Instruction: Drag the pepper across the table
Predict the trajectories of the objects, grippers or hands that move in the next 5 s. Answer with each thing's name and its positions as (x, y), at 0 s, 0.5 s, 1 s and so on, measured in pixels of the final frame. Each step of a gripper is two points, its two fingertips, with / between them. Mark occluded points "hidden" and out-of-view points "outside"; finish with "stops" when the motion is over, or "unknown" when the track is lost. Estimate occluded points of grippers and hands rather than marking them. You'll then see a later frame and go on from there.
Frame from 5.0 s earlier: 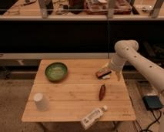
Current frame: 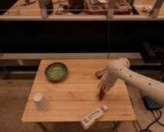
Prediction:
dark red pepper: (102, 92) (102, 93) (101, 93) (101, 93) (100, 93) (100, 93) (99, 93) (98, 93) (98, 93) stops
robot's right gripper: (106, 92)/(95, 86) (109, 93)/(93, 86) (112, 94)/(96, 88) (109, 92)/(94, 87) (108, 93)/(93, 89) (104, 92)/(96, 90) (103, 92)/(95, 90) (103, 92)/(95, 90) (100, 92)/(92, 91) stops

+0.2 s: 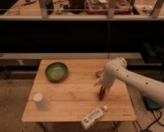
dark red pepper: (102, 93) (102, 93) (101, 93) (100, 93) (100, 93) (99, 93) (99, 93) (98, 93) (98, 93) stops
robot's right gripper: (107, 92)/(93, 85) (110, 94)/(95, 87) (111, 93)/(96, 88) (109, 92)/(93, 88) (107, 93)/(93, 89) (103, 92)/(95, 90) (102, 92)/(95, 90) (103, 92)/(95, 90) (100, 92)/(92, 90) (98, 92)/(90, 90) (100, 92)/(92, 91)

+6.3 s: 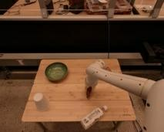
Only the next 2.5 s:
dark red pepper: (89, 91) (85, 91) (81, 91) (74, 92) (68, 93) (65, 93)
robot's right gripper: (88, 89)/(87, 88) (83, 89)/(82, 89) (79, 89)/(78, 89) (72, 90)/(71, 91) (65, 92)/(64, 92) (61, 92)/(60, 93)

